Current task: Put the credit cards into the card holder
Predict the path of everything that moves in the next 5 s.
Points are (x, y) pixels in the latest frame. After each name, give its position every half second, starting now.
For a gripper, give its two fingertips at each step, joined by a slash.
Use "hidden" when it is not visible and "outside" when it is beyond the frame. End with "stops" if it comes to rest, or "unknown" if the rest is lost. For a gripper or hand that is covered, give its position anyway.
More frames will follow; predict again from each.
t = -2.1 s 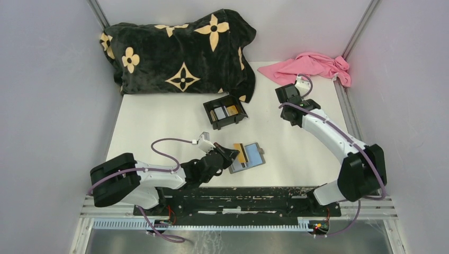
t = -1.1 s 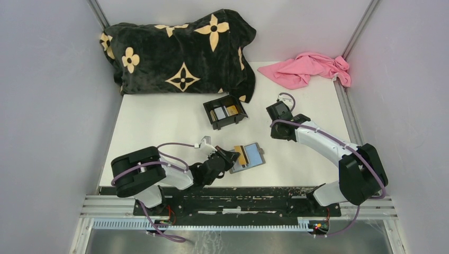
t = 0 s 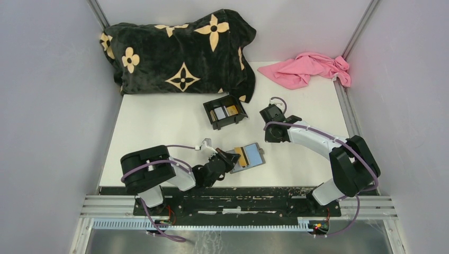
robot's right gripper: (270, 139)/(270, 139) (269, 141)/(269, 141) (269, 141)/(269, 141) (269, 141)/(269, 141) (268, 143)/(268, 143) (268, 144)/(268, 144) (268, 145)/(268, 145) stops

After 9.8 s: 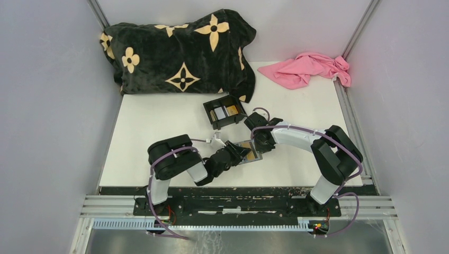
grey card holder with blue pockets: (244, 153) (236, 156) stops
gold credit card with black stripe: (248, 151) (241, 154) (239, 155) (240, 155) stops
robot's left gripper: (249, 151)/(251, 149) (239, 155)/(243, 153) (233, 156)/(239, 153) (233, 157)/(238, 155) (234, 157)/(239, 155) (238, 155)/(242, 154) (230, 144)/(235, 142) (213, 151)/(219, 149) (198, 129)/(205, 125) (206, 120)/(212, 116) (209, 119)/(215, 115)
robot's right gripper: (262, 151)/(263, 151) (260, 150)/(260, 150) (258, 148)/(258, 147) (255, 144)/(256, 144) (254, 144)/(255, 144) (254, 143)/(255, 143) (250, 133)/(252, 132) (234, 108)/(237, 108) (225, 105)/(231, 103) (224, 107)/(234, 105) (222, 112)/(231, 111)

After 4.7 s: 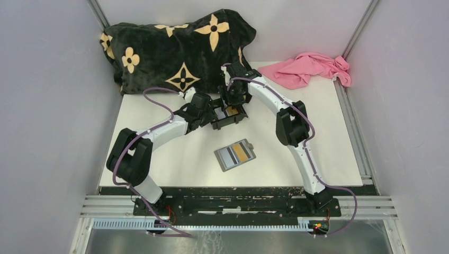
robot's right gripper: (223, 110)/(232, 108) (222, 113)/(231, 111) (224, 112)/(228, 111) (226, 110)/(229, 110) (227, 109)/(229, 109) (229, 107)/(230, 107) (230, 106)/(232, 105) (230, 106)/(232, 105) (228, 107)/(235, 107) (221, 114)/(228, 113) (221, 116)/(225, 116)

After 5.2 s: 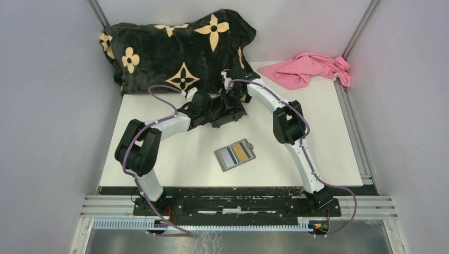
black credit card: hidden hidden hidden hidden (226, 107) (227, 104) (228, 99) (231, 97) (239, 114) (243, 142) (248, 144)
robot's left gripper: (210, 118)/(212, 117) (210, 118)/(212, 117) (210, 118)/(212, 117) (210, 118)/(211, 117) (210, 118)/(211, 118) (210, 118)/(211, 118) (208, 119)/(211, 118) (205, 114)/(210, 112) (219, 124)/(223, 123) (221, 147)/(221, 147) (220, 153)/(220, 153)
robot's right gripper: (222, 115)/(224, 114) (224, 112)/(226, 112) (225, 110)/(229, 110) (226, 110)/(228, 110) (227, 109)/(229, 109) (229, 107)/(229, 107) (229, 103)/(229, 103) (231, 95)/(231, 95) (240, 113)/(240, 113) (245, 140)/(245, 140) (248, 141)/(248, 141)

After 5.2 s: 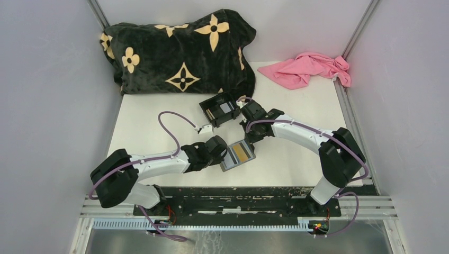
black credit card: (250, 145) (250, 145) (249, 145) (251, 146) (253, 145) (253, 144) (251, 143) (250, 142) (250, 141) (245, 143) (236, 147)
robot's right gripper: (250, 141)/(250, 141) (250, 141)/(250, 141) (249, 142)/(249, 142) (252, 144)/(252, 144) (255, 141)/(255, 141) (254, 143)/(254, 143) (252, 142)/(252, 142) (252, 140)/(252, 140) (252, 140)/(252, 140) (246, 140)/(246, 140) (238, 145)/(238, 145)

